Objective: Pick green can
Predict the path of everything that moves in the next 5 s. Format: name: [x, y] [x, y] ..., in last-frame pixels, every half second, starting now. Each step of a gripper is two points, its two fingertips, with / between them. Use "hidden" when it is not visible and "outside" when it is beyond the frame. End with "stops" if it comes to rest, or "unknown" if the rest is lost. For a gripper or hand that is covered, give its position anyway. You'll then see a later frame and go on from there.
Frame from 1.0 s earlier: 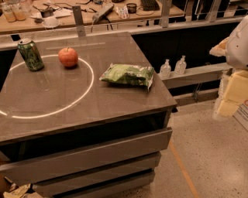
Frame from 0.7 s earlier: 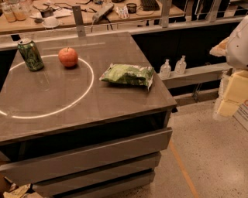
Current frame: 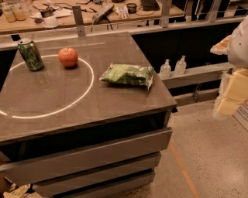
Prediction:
robot gripper: [218, 116]/[212, 51] [200, 107]/[195, 44] [192, 103]/[189, 41] [156, 94]/[164, 37] [117, 82]/[133, 33] [96, 70]/[117, 29] [94, 68]/[115, 29] [78, 63]/[102, 28] [59, 58]/[82, 27] [45, 57]/[68, 29] [35, 59]/[57, 31]

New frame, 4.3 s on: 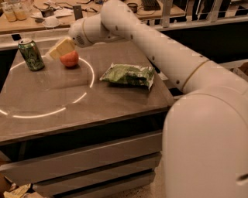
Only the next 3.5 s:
green soda can: [31, 55] [31, 55] [31, 55] [31, 55] [29, 56] [27, 56] [29, 51] [49, 34]
robot gripper: [48, 56]/[72, 28] [38, 58]/[61, 30] [28, 61]/[50, 33] [21, 61]/[42, 35] [21, 57]/[35, 39] [21, 55]/[29, 44] [23, 49]/[31, 38] [43, 32]/[51, 22]

